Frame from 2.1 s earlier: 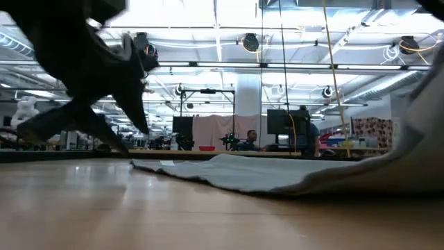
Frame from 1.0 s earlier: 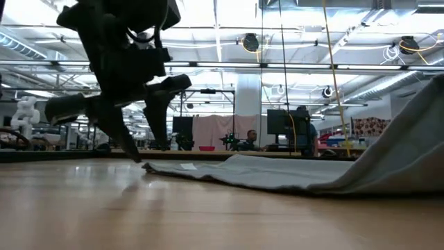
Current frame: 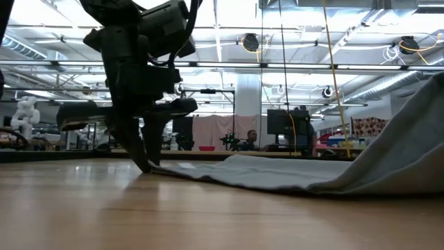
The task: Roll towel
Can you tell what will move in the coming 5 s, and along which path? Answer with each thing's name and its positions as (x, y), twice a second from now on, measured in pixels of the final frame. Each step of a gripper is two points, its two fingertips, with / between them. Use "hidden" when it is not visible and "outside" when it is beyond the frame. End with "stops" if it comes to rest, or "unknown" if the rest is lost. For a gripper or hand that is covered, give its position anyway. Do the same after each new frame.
grey towel: (333, 167) (323, 141) (309, 140) (286, 152) (264, 160) (268, 140) (267, 124) (241, 141) (242, 149) (266, 147) (266, 120)
robot's left gripper: (152, 178)/(145, 180) (101, 176)/(99, 176) (39, 147)/(37, 147) outside outside (37, 121)/(36, 121) (90, 101)/(90, 102) (43, 91)/(43, 91) (56, 68)/(55, 67) (126, 57)/(127, 57) (163, 42)/(164, 42)
robot's right gripper: outside (437, 6)/(437, 6) (378, 50)/(378, 50) (313, 68)/(313, 68) (407, 68)/(407, 68) (407, 93)/(407, 93) (327, 48)/(327, 48) (368, 67)/(368, 67) (438, 23)/(438, 23) (384, 107)/(384, 107) (327, 59)/(327, 59)

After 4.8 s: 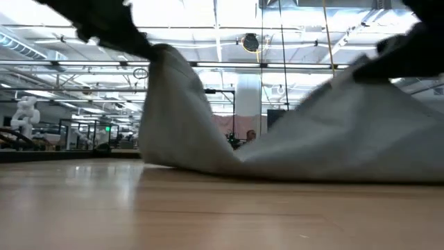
grey towel: (277, 135) (243, 90) (239, 135) (231, 141) (222, 147) (221, 141) (217, 132) (216, 138) (221, 151) (222, 160) (225, 172)
robot's left gripper: (157, 56)/(158, 56) (160, 20)/(160, 20) (85, 81)/(85, 80) (18, 72)/(16, 70) (40, 95)/(39, 94) (67, 110)/(66, 109) (21, 109)/(19, 108) outside outside outside (13, 130)/outside
robot's right gripper: (347, 81)/(347, 81) (318, 30)/(318, 30) (357, 102)/(357, 102) (443, 142)/(443, 142) (422, 142)/(422, 142) (387, 141)/(387, 141) (435, 159)/(435, 159) outside (416, 144)/(416, 144) (404, 150)/(403, 150) (405, 157)/(399, 161)

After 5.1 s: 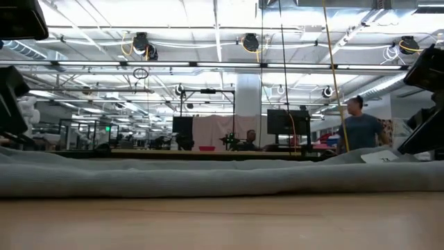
grey towel: (225, 175) (225, 176) (225, 176) (225, 176) (225, 176) (225, 176) (225, 176) (225, 176) (225, 176) (242, 178) (271, 181)
robot's left gripper: (16, 130)/outside (47, 101)/(29, 83) (97, 80)/(88, 70) (107, 144)/(105, 143) (89, 185)/(86, 187) (87, 95)/(83, 92) (118, 159)/(114, 158) (79, 184)/(73, 185) outside (39, 187)/(35, 189) (111, 156)/(111, 158)
robot's right gripper: (406, 158)/(399, 162) (415, 148)/(407, 148) (355, 77)/(354, 78) (347, 138)/(347, 138) (334, 199)/(334, 199) (326, 158)/(326, 158) (284, 151)/(284, 151) (280, 189)/(280, 189) (301, 168)/(301, 168) (315, 205)/(315, 205) (275, 204)/(275, 204)

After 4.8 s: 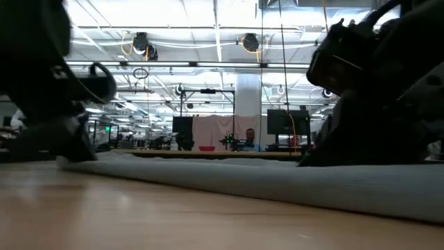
grey towel: (267, 181) (277, 182) (287, 186) (299, 190) (301, 189) (300, 189) (295, 189) (277, 187) (291, 189) (291, 187) (281, 184)
robot's left gripper: (90, 165)/(89, 168) (120, 126)/(120, 128) (91, 147)/(90, 148) (117, 159)/(117, 161) (146, 150)/(147, 152) (142, 142)/(142, 142) (162, 162)/(162, 164) (184, 153)/(185, 154) (179, 145)/(180, 144) (180, 166)/(182, 166) (192, 152)/(193, 152)
robot's right gripper: (290, 216)/(290, 216) (260, 151)/(260, 151) (331, 186)/(331, 186) (328, 219)/(328, 219) (307, 172)/(307, 172) (338, 153)/(338, 153) (341, 215)/(341, 215) (313, 202)/(313, 202) (268, 128)/(268, 128) (249, 167)/(249, 167) (254, 187)/(254, 187)

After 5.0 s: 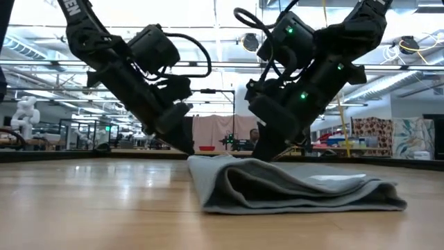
grey towel: (281, 184) (262, 187) (248, 186) (233, 184) (222, 182) (222, 182) (222, 182) (223, 182) (225, 182) (227, 181) (241, 182)
robot's left gripper: (192, 152)/(193, 152) (188, 146)/(188, 146) (180, 137)/(179, 137) (197, 167)/(197, 169) (193, 116)/(193, 115) (122, 96)/(61, 94) (144, 151)/(65, 196) (161, 151)/(86, 204) (178, 160)/(124, 199) (178, 153)/(127, 190) (181, 186)/(150, 206)
robot's right gripper: (254, 187)/(254, 187) (252, 180)/(252, 180) (260, 128)/(260, 128) (341, 154)/(341, 154) (383, 163)/(367, 160) (327, 211)/(291, 178) (250, 199)/(240, 168) (245, 187)/(239, 165) (254, 192)/(244, 169) (286, 157)/(269, 144) (303, 164)/(281, 153)

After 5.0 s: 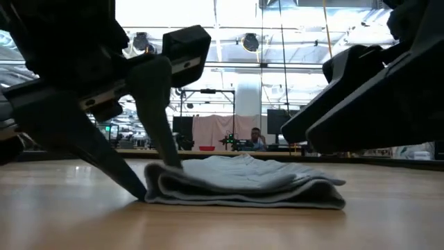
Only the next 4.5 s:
grey towel: (241, 182) (253, 178) (255, 178) (253, 177) (244, 168) (241, 162) (229, 163) (228, 163) (224, 160) (225, 148)
robot's left gripper: (181, 186)/(150, 206) (180, 178)/(178, 180) (185, 174)/(183, 175) (186, 173)/(183, 175) (198, 165)/(194, 168) (197, 131)/(175, 161) (218, 106)/(210, 132) (221, 149)/(222, 176) (230, 164)/(230, 165) (228, 136)/(228, 136)
robot's right gripper: (303, 164)/(281, 153) (379, 192)/(330, 156) (329, 217)/(303, 175) (297, 214)/(290, 198) (279, 173)/(279, 173) (274, 159)/(274, 159) (257, 158)/(257, 158) (253, 159)/(253, 159) (252, 154)/(252, 155) (342, 138)/(319, 116)

